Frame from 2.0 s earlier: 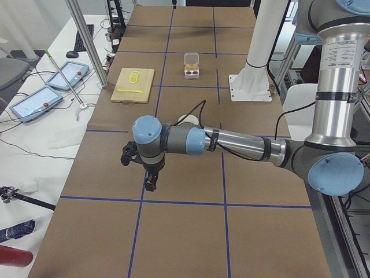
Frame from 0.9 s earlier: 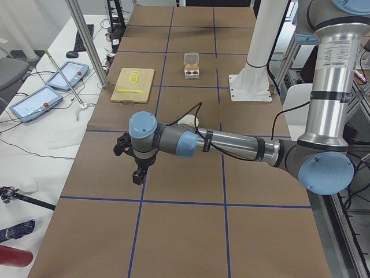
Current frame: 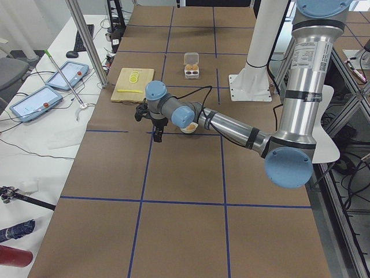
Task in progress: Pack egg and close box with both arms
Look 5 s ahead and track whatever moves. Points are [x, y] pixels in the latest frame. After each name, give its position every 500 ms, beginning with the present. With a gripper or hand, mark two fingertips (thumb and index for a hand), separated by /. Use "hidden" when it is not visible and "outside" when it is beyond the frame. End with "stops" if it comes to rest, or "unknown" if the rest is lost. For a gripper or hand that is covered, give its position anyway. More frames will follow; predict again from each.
hand on the left: outside outside outside outside outside [38, 35]/[39, 39] [65, 47]/[70, 49] [72, 51]/[78, 53] stops
hand on the right: outside outside outside outside outside outside [28, 19]/[37, 18] [40, 20]/[48, 19] [57, 22]/[63, 21] [67, 24]/[72, 23] [70, 27]/[75, 25]
robot's left gripper: [159, 142]/[164, 127] [171, 125]/[174, 113] [178, 121]/[180, 111] [184, 122]/[184, 113] [187, 123]/[187, 115] [187, 126]/[187, 118] [188, 127]/[188, 120] [190, 128]/[190, 122] [190, 129]/[190, 123] [191, 131]/[191, 125] [191, 131]/[191, 126]

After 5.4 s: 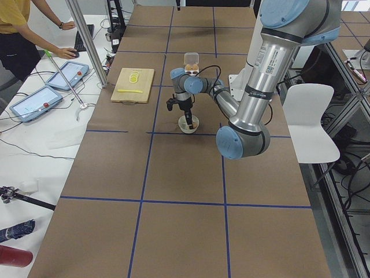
brown egg: [193, 125] [190, 107] [188, 89] [188, 80] [189, 73] [189, 69] stops
hand on the right: [72, 28]/[77, 26] [72, 27]/[78, 25] [73, 25]/[78, 24] [77, 26]/[83, 26] [82, 29]/[88, 28] [84, 30]/[91, 30] [84, 30]/[91, 30] [84, 31]/[91, 30] [81, 31]/[87, 30] [77, 32]/[82, 31] [77, 33]/[81, 32]
robot's left gripper: [192, 127]/[192, 123] [186, 111]/[186, 107] [184, 92]/[185, 87] [187, 80]/[190, 74] [192, 72]/[197, 68] [193, 72]/[197, 68] [193, 69]/[197, 65] [192, 68]/[196, 64] [191, 69]/[196, 65] [190, 69]/[195, 65] [190, 70]/[198, 64]

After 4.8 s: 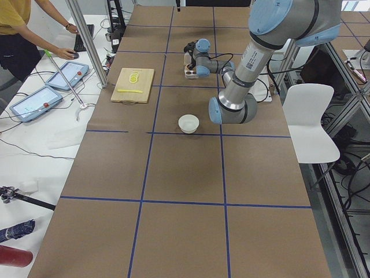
hand on the right: [76, 33]/[80, 33] [78, 32]/[83, 31] [81, 30]/[87, 29] [82, 29]/[89, 28] [79, 29]/[85, 28] [75, 30]/[81, 28] [73, 31]/[79, 29] stops
robot's left gripper: [191, 69]/[196, 65] [189, 70]/[198, 63] [175, 80]/[183, 72] [156, 102]/[163, 93] [141, 116]/[151, 107] [140, 117]/[150, 107] [139, 117]/[148, 107] [133, 130]/[144, 120] [123, 152]/[136, 139] [127, 173]/[141, 157] [138, 185]/[149, 167]
robot's right gripper: [179, 12]/[179, 8] [179, 12]/[179, 8] [178, 15]/[178, 12] [177, 32]/[178, 29] [182, 50]/[183, 48] [189, 61]/[189, 61] [183, 54]/[183, 54] [175, 41]/[177, 39] [175, 23]/[176, 18] [181, 11]/[180, 6] [184, 8]/[184, 4]

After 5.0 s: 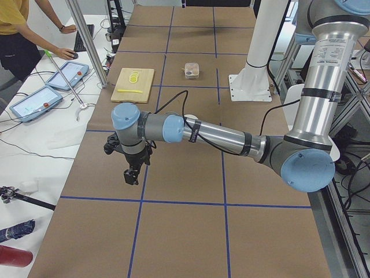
hand on the left: [72, 52]/[77, 54] [58, 41]/[62, 43] [42, 35]/[43, 39] [23, 43]/[22, 49] outside outside outside outside outside outside outside
hand on the right: [72, 32]/[79, 30] [72, 32]/[79, 30] [71, 32]/[77, 31] [63, 34]/[69, 34] [47, 42]/[51, 42] [38, 47]/[42, 46] outside outside outside outside outside
robot's left gripper: [137, 184]/[148, 166] [152, 198]/[161, 178] [148, 198]/[158, 179] [144, 198]/[155, 180] [141, 202]/[153, 184] [147, 206]/[157, 187] [152, 200]/[159, 181] [155, 199]/[159, 178] [155, 198]/[159, 178] [155, 196]/[159, 176] [156, 195]/[160, 175]

